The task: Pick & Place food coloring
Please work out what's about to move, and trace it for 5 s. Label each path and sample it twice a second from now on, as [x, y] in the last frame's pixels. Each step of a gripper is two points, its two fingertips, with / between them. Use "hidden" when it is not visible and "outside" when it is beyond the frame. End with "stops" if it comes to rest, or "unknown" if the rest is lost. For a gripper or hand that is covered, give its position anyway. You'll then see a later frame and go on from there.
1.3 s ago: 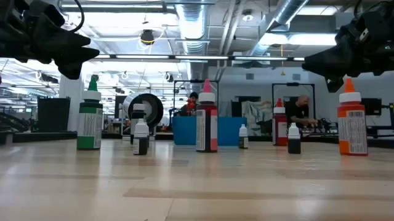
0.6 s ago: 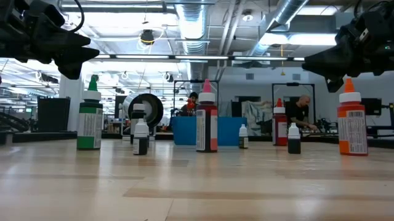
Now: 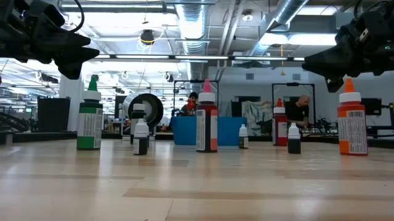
robot's right gripper: [303, 64]/[302, 68] [303, 64]/[302, 68] [303, 64]/[302, 68] [303, 64]/[302, 68] [303, 64]/[302, 68] [302, 59]/[300, 63] [302, 49]/[300, 53] [304, 58]/[304, 61] [291, 64]/[290, 66] [287, 75]/[289, 78] [286, 103]/[290, 104]

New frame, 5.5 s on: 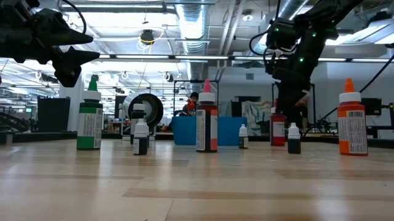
red food coloring bottle: [278, 124] [276, 124] [275, 124] [275, 124] [274, 123] [274, 123] [267, 106] [256, 81] [244, 63] [230, 63] [214, 69]
robot's right gripper: [277, 112]/[282, 112] [271, 110]/[276, 110] [271, 110]/[276, 110] [272, 110]/[275, 110] [272, 109]/[273, 109] [272, 109]/[273, 109] [267, 95]/[267, 95] [254, 60]/[254, 61] [250, 50]/[250, 51] [236, 38]/[237, 39] [215, 51]/[216, 52]

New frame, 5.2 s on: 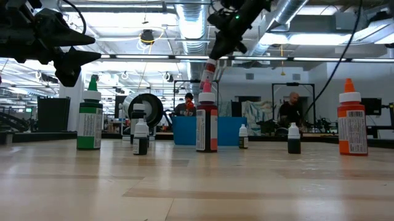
red food coloring bottle: [208, 72] [218, 95] [221, 112] [223, 121] [224, 125] stops
robot's right gripper: [211, 59]/[212, 60] [217, 82]/[217, 82] [220, 98]/[220, 98] [222, 107]/[223, 107] [222, 111]/[224, 111] [223, 112]/[224, 111] [223, 112]/[225, 112] [224, 112]/[226, 112] [224, 112]/[225, 112] [224, 113]/[226, 112] [222, 109]/[224, 108]

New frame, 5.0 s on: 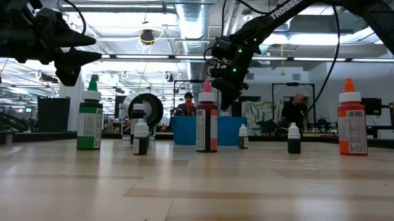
robot's left gripper: [101, 56]/[95, 44] [101, 56]/[95, 44] [101, 56]/[95, 44] [102, 57]/[97, 45] [104, 59]/[101, 48] [104, 60]/[102, 49] [104, 61]/[102, 49] [104, 60]/[102, 48] [108, 25]/[106, 13] [129, 23]/[131, 17] [127, 52]/[133, 46]
robot's right gripper: [222, 109]/[224, 108] [225, 109]/[229, 106] [224, 62]/[229, 64] [241, 47]/[243, 52] [258, 42]/[259, 49] [280, 39]/[282, 47] [302, 36]/[303, 46] [307, 56]/[309, 65] [303, 62]/[306, 71] stops

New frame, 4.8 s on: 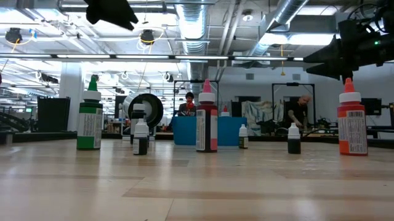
black food coloring bottle: [139, 122] [139, 122] [139, 122] [139, 122] [139, 122] [138, 122] [138, 122] [140, 118] [148, 99] [169, 81] [189, 63]
robot's left gripper: [135, 31]/[139, 25] [122, 72]/[130, 68] [132, 87]/[140, 83] [139, 90]/[147, 86] [137, 105]/[146, 102] [140, 112]/[148, 110] [140, 116]/[147, 115] [142, 115]/[147, 114] [154, 92]/[159, 90] [176, 58]/[180, 56] [189, 48]/[193, 45]

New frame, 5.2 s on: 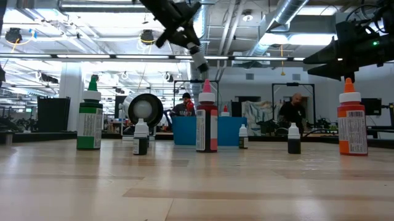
black food coloring bottle: [197, 56] [201, 77] [203, 97] [197, 109] [194, 120] [193, 125] [191, 125] stops
robot's left gripper: [195, 50]/[200, 46] [216, 65]/[220, 63] [202, 90]/[206, 89] [198, 103]/[202, 103] [196, 113]/[200, 114] [196, 118]/[200, 118] [193, 117]/[198, 118] [192, 118]/[198, 118] [194, 111]/[201, 112] [186, 87]/[193, 86] [182, 40]/[188, 36]
robot's right gripper: [303, 64]/[307, 73] [304, 68]/[308, 76] [305, 74]/[310, 82] stops

